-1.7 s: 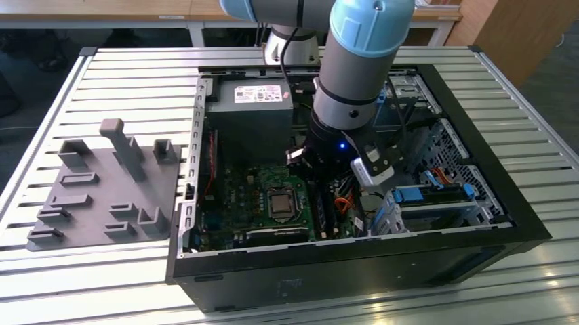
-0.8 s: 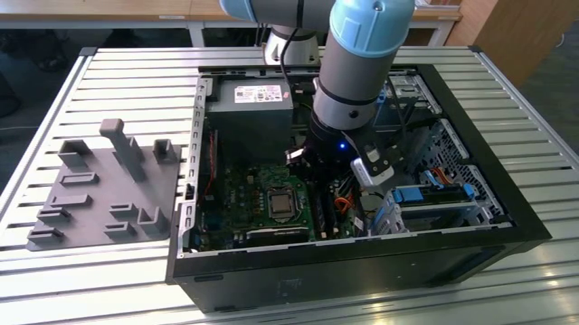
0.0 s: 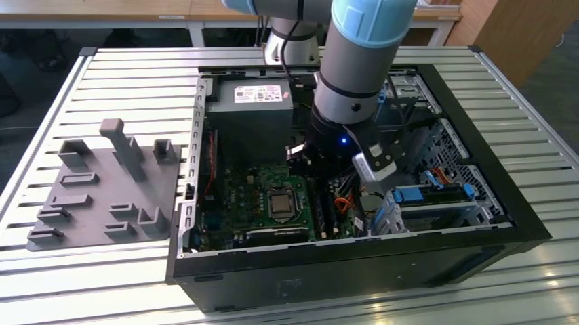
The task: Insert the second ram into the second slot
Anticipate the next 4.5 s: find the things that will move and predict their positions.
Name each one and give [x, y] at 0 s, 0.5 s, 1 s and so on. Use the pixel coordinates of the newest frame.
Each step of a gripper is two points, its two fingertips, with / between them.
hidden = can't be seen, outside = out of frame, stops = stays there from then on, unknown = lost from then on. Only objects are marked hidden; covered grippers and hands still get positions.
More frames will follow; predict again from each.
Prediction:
gripper: [322, 188]/[315, 188] [323, 184]/[316, 184] [323, 183]/[317, 183] [320, 184]/[319, 184] [320, 186]/[318, 186] [319, 188]/[318, 188] [319, 190]/[318, 190] [320, 186]/[318, 186] [321, 179]/[320, 179] [322, 177]/[320, 177]

